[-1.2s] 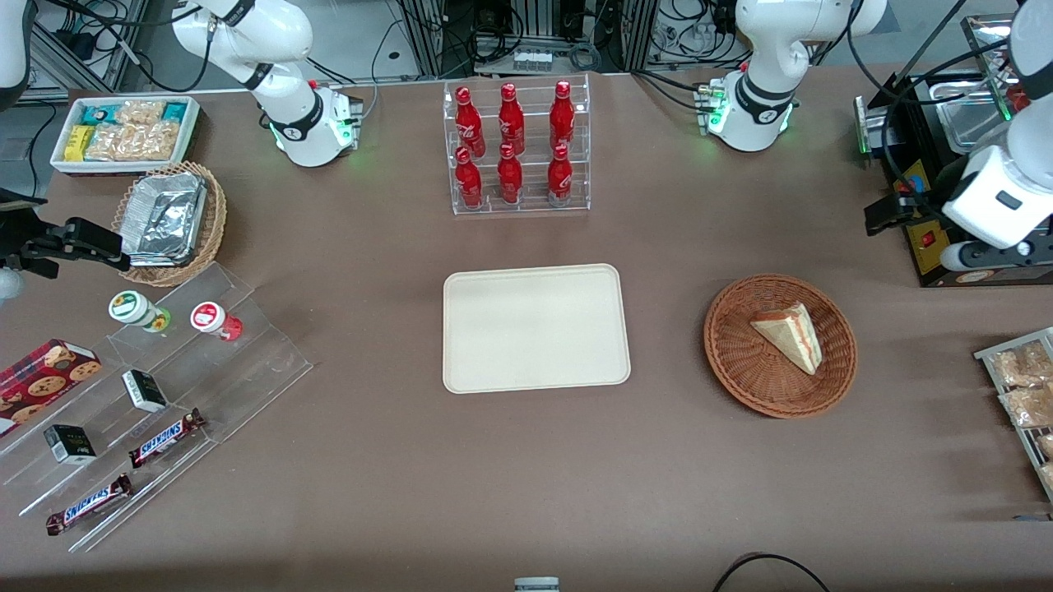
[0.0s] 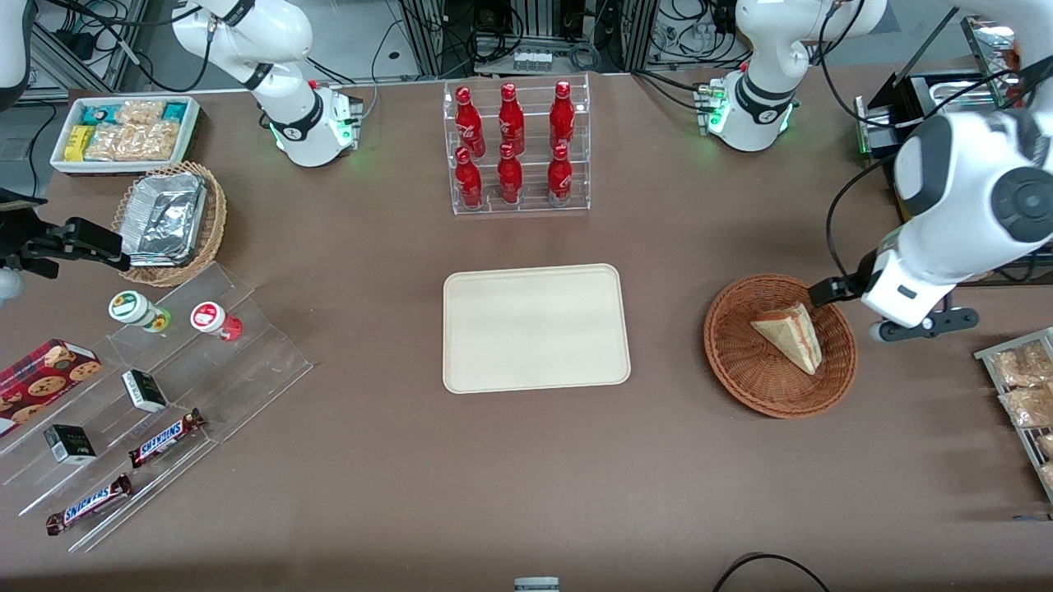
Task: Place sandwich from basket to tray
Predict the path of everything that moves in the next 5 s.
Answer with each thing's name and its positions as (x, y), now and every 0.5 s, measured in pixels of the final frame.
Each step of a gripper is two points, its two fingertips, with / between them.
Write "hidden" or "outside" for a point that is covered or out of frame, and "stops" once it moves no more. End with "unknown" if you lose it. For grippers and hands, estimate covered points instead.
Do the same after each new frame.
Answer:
triangular sandwich: (790, 335) (790, 335) (790, 335) (790, 335) (790, 335) (781, 333) (715, 331) (648, 328) (588, 325) (552, 324) (549, 324)
gripper: (816, 303)/(869, 292) (799, 332)/(839, 308) (795, 338)/(827, 309) (791, 339)/(819, 309) (783, 338)/(808, 311) (788, 327)/(797, 317) (769, 312)/(776, 308) (667, 297)/(675, 295) (585, 302)/(592, 301) (548, 303)/(555, 302) (547, 309)/(555, 308)

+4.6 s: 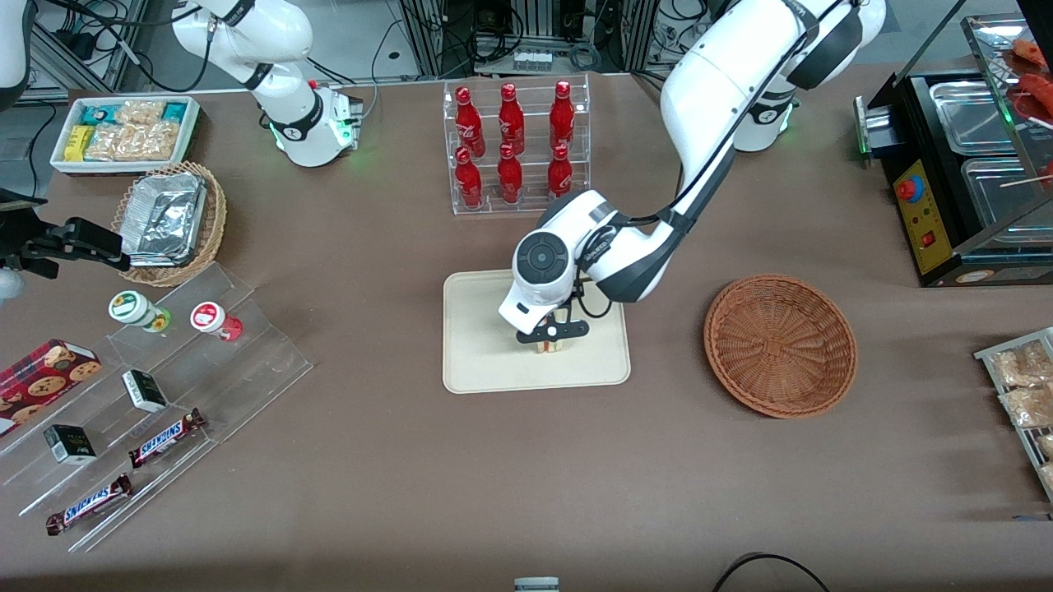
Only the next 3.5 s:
gripper: (546, 303)/(553, 302) (547, 309)/(555, 308) (541, 310)/(561, 307) (529, 313)/(572, 305) (534, 300)/(582, 292) (579, 279)/(633, 269) (638, 299)/(694, 288) (705, 305)/(764, 298)

